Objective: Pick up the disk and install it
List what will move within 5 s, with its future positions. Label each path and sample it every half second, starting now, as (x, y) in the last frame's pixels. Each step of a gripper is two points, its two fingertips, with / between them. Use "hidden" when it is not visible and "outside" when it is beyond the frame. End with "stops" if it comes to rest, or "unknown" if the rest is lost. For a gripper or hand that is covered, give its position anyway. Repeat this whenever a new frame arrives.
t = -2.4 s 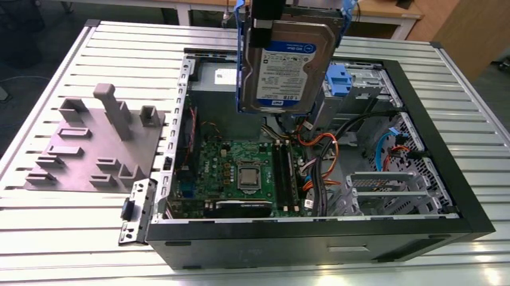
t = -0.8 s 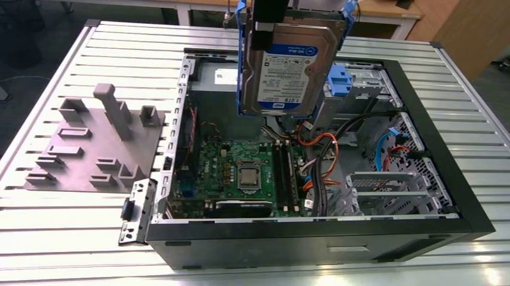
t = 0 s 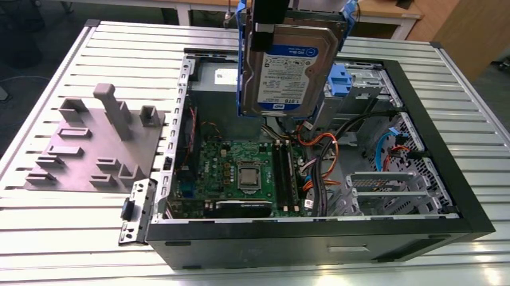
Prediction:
hard disk in blue caddy: (286, 65) (286, 67) (286, 70) (287, 73) (288, 74) (288, 74) (288, 75) (289, 76) (294, 81) (299, 85) (304, 88)
gripper: (260, 36)/(261, 50) (260, 37)/(261, 51) (260, 39)/(261, 53) (261, 42)/(262, 57) (261, 43)/(262, 58) (261, 43)/(262, 58) (261, 43)/(262, 58) (261, 46)/(262, 61) (262, 52)/(263, 68) (268, 55)/(269, 71) (277, 57)/(279, 73)

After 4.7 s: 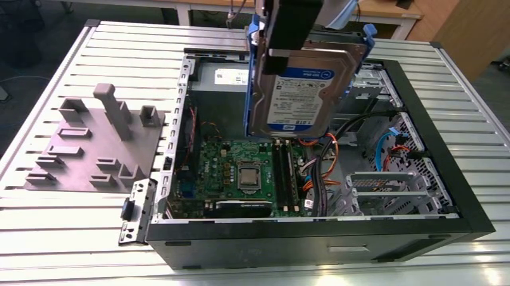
hard disk in blue caddy: (300, 87) (306, 89) (311, 95) (323, 99) (341, 101) (350, 106) (352, 112) (352, 114) (352, 114) (356, 116) (360, 117)
gripper: (273, 56)/(274, 72) (278, 58)/(280, 75) (280, 65)/(282, 82) (294, 68)/(298, 86) (313, 71)/(317, 88) (322, 76)/(326, 94) (323, 84)/(328, 102) (323, 84)/(328, 103) (323, 85)/(328, 104) (325, 87)/(330, 106) (334, 87)/(340, 106)

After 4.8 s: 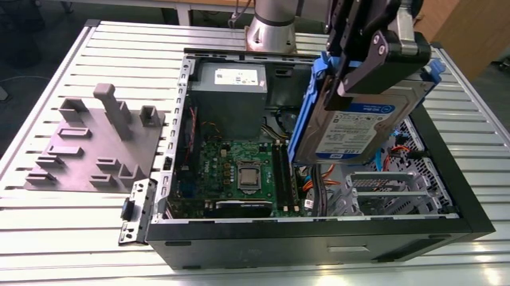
hard disk in blue caddy: (358, 117) (364, 117) (367, 118) (367, 118) (372, 119) (377, 121) (382, 122) (387, 124) (392, 128) (404, 132) (419, 136)
gripper: (330, 87)/(335, 106) (338, 87)/(344, 106) (339, 88)/(345, 107) (339, 88)/(345, 107) (339, 89)/(345, 108) (342, 93)/(348, 112) (352, 94)/(359, 113) (360, 95)/(368, 114) (365, 100)/(373, 120) (379, 104)/(388, 124) (395, 108)/(405, 128)

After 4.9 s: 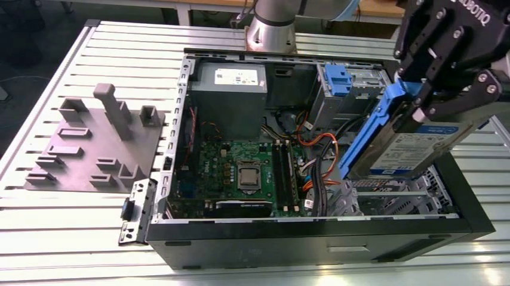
hard disk in blue caddy: (418, 135) (423, 139) (426, 142) (426, 144) (426, 146) (424, 148) (423, 149) (422, 150) (421, 151) (421, 152) (415, 157)
gripper: (393, 107)/(402, 127) (402, 112)/(411, 131) (408, 116)/(418, 136) (408, 120)/(418, 139) (408, 123)/(418, 141) (407, 125)/(417, 143) (406, 126)/(415, 145) stops

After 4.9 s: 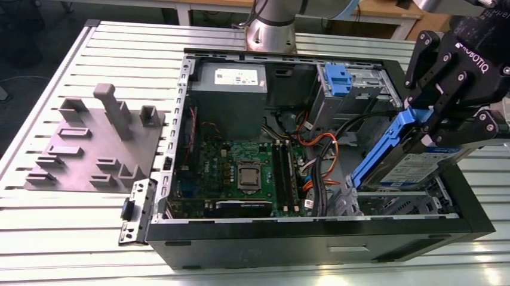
hard disk in blue caddy: (421, 152) (392, 179) (375, 195) stops
gripper: (404, 129)/(413, 148) (403, 127)/(414, 151) (399, 131)/(410, 155) (397, 139)/(405, 157) (397, 151)/(397, 153) (394, 156)/(394, 156) (390, 160)/(391, 160) (387, 163)/(387, 164) stops

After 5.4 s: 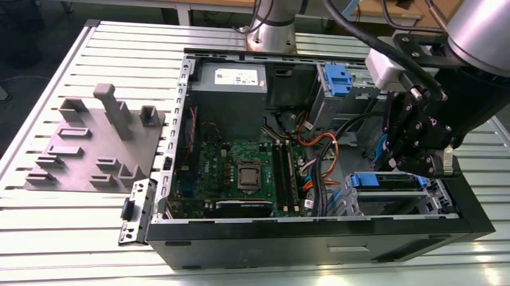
gripper: (384, 167)/(385, 167) (381, 171)/(382, 171) (381, 171)/(381, 172) (381, 171)/(381, 172) (381, 171)/(381, 172) (389, 171)/(389, 172) (402, 171)/(402, 172) stops

